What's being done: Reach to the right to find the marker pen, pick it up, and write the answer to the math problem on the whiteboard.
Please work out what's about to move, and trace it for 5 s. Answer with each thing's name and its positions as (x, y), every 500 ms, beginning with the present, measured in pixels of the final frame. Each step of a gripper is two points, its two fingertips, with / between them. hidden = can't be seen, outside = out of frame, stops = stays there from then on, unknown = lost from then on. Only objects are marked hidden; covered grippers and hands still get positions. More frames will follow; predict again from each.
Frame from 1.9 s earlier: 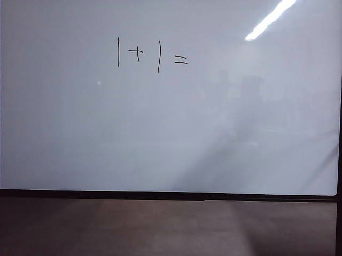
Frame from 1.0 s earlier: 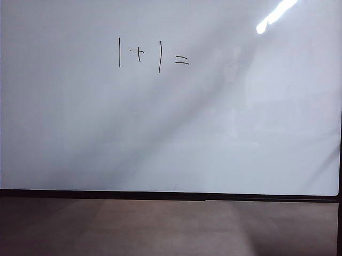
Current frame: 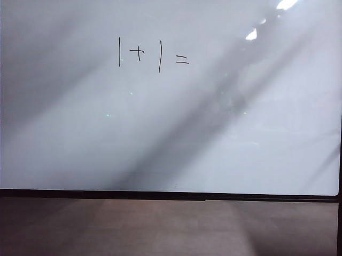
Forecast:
robot's left gripper: outside outside (203, 5)/(203, 5) (202, 5)/(202, 5) (204, 22)/(204, 22) (206, 22)/(206, 22) (206, 21)/(206, 21) (206, 25)/(206, 25) (206, 24)/(206, 24) outside outside

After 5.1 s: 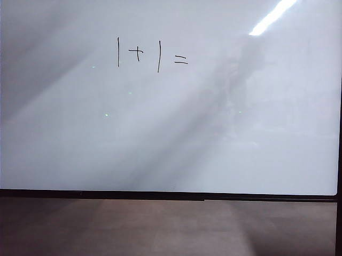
marker pen: hidden (268, 12) (228, 17) (224, 20) (223, 26) (220, 32) (219, 28) (218, 32) (217, 32) (220, 32) (224, 33)
robot's right gripper: outside (267, 11)/(271, 13) (230, 15)/(233, 16) (224, 20)/(227, 20) (223, 25)/(226, 25) (219, 33)/(223, 32) (219, 28)/(222, 28) (218, 32)/(222, 32) (220, 32)/(223, 31) (224, 33)/(227, 32) (228, 34)/(232, 34)

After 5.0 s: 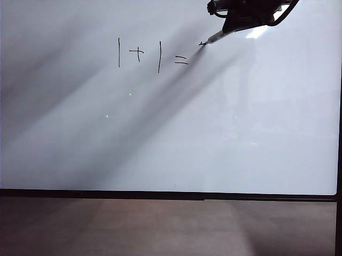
marker pen: (224, 33) (234, 32) (239, 32) (240, 33) (241, 36) (241, 44) (242, 49) (242, 54) (235, 39) (226, 23) (221, 45)
robot's right gripper: (228, 34)/(232, 34) (237, 35)/(241, 34) (242, 33)/(246, 32) (242, 36)/(246, 35) (243, 40)/(246, 39) (242, 47)/(246, 46) (242, 54)/(246, 53) (243, 61)/(246, 60) (239, 55)/(243, 55) (223, 36)/(227, 36) (218, 49)/(222, 49)

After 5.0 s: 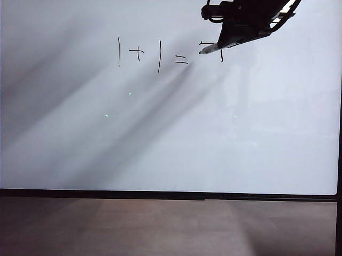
marker pen: (221, 45) (223, 47) (223, 51) (222, 52) (226, 53) (228, 54) (235, 54) (238, 55) (239, 48) (235, 26) (225, 43)
robot's right gripper: (218, 49)/(222, 49) (218, 52)/(222, 52) (221, 54)/(224, 54) (221, 55)/(224, 55) (227, 58)/(230, 57) (230, 59)/(234, 58) (236, 58)/(239, 58) (239, 59)/(243, 58) (242, 58)/(246, 57) (234, 30)/(238, 30) (222, 46)/(225, 46)

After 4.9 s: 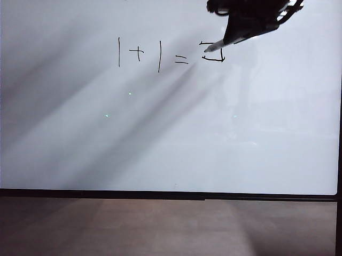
marker pen: (226, 42) (224, 47) (224, 49) (223, 49) (222, 55) (221, 73) (224, 74) (236, 70) (246, 67) (247, 27) hidden
robot's right gripper: (224, 45)/(228, 45) (220, 53)/(224, 52) (222, 49)/(226, 48) (220, 51)/(224, 51) (220, 56)/(224, 55) (219, 76)/(223, 75) (223, 78)/(226, 77) (239, 76)/(242, 75) (246, 77)/(250, 77) (247, 29)/(251, 29) outside

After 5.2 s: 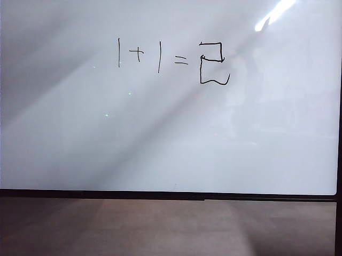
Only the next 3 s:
marker pen: hidden hidden (328, 21) (326, 89) (324, 121) (324, 121) hidden
robot's left gripper: outside outside outside (22, 75)/(22, 75) (23, 99)/(23, 99) outside outside

